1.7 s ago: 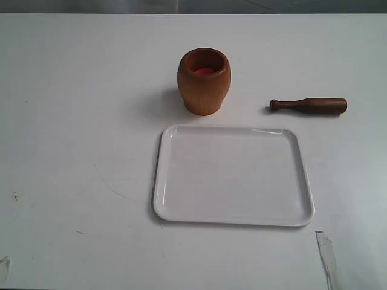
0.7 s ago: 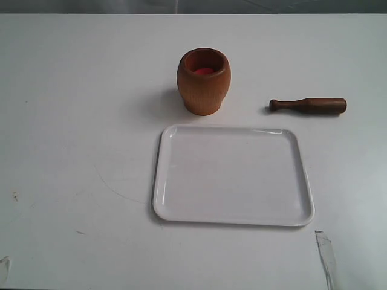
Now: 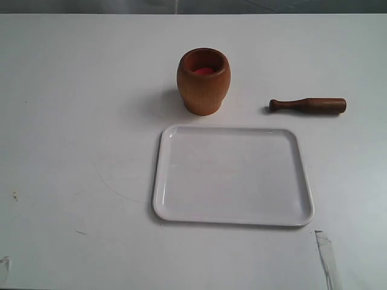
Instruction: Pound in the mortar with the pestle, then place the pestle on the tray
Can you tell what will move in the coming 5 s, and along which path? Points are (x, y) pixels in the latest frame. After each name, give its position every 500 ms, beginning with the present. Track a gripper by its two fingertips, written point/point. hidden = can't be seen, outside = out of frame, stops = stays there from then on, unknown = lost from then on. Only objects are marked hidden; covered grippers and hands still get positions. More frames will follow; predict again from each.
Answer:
brown wooden pestle: (308, 106) (308, 106) (308, 106) (308, 106) (308, 106) (308, 100) (274, 55) (221, 8) (177, 21) (181, 22) (217, 12)
robot's right gripper: outside outside (316, 50)/(316, 50) (289, 107)/(296, 86) (281, 113)/(285, 93) (281, 114)/(282, 107) (269, 15)/(275, 7) outside outside (159, 29)/(169, 27) outside

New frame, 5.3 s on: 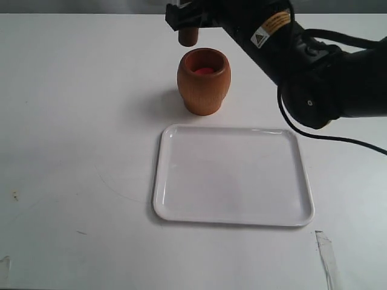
brown wooden pestle: (189, 14) (205, 34) (210, 19) (211, 20) (212, 17) (202, 30) (198, 6) (200, 16) (203, 25) (218, 48) (227, 124)
robot's right gripper: outside (210, 10)/(220, 9) (206, 4)/(216, 1) (206, 25)/(216, 22) outside (187, 20)/(196, 18) outside (181, 2)/outside outside (185, 15)/(194, 3) (197, 141)/(203, 133)

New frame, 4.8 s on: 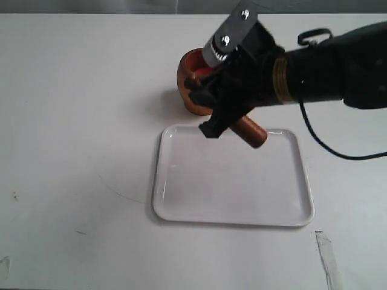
brown wooden pestle: (227, 113) (227, 142) (227, 170) (218, 187) (212, 201) (211, 206) stops
robot's right gripper: (191, 100)/(198, 91) (200, 164)/(206, 157) (192, 165)/(207, 148) (208, 14)/(208, 14) outside outside outside stops

